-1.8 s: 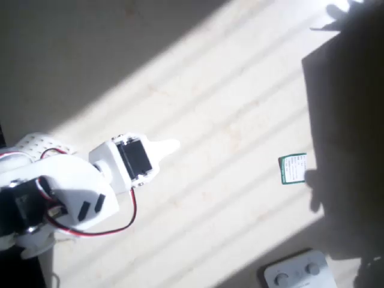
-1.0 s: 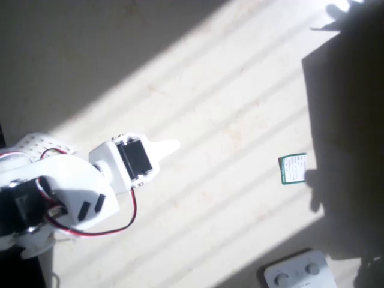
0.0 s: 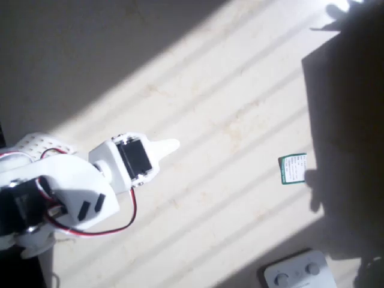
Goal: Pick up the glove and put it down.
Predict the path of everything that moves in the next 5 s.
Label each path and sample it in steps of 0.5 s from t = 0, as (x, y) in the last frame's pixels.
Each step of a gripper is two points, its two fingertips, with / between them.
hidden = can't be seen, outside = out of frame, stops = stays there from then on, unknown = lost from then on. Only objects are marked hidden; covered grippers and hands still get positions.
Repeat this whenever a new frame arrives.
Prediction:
gripper: (175, 146)/(175, 146) (182, 146)/(182, 146) (209, 145)/(209, 145) (269, 27)/(269, 27) outside outside outside outside outside outside (340, 28)/(343, 26)

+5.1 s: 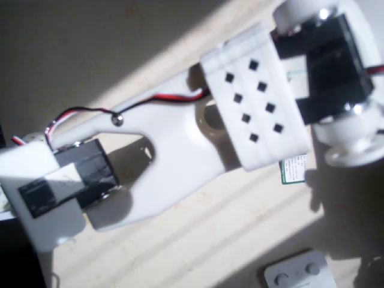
off-white work glove: hidden (370, 172) (328, 199) (327, 197) (326, 195) stops
gripper: (349, 57)/(352, 56) (360, 205)/(364, 205) (317, 226)/(319, 226) (303, 217)/(305, 217) (302, 216)/(330, 217) (312, 229)/(353, 231) (331, 136)/(381, 119) (304, 98)/(342, 80) (299, 98)/(323, 87) (299, 98)/(299, 98) (301, 98)/(301, 98)

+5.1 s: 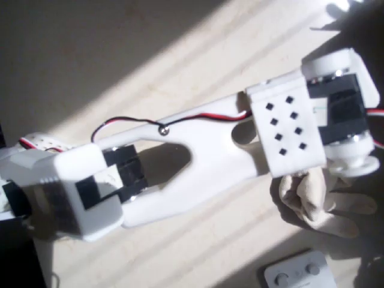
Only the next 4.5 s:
gripper: (313, 95)/(313, 95) (355, 89)/(355, 88) (258, 128)/(258, 127) (194, 143)/(194, 143) (180, 145)/(180, 145) (177, 145)/(177, 145) (161, 148)/(162, 148) stops

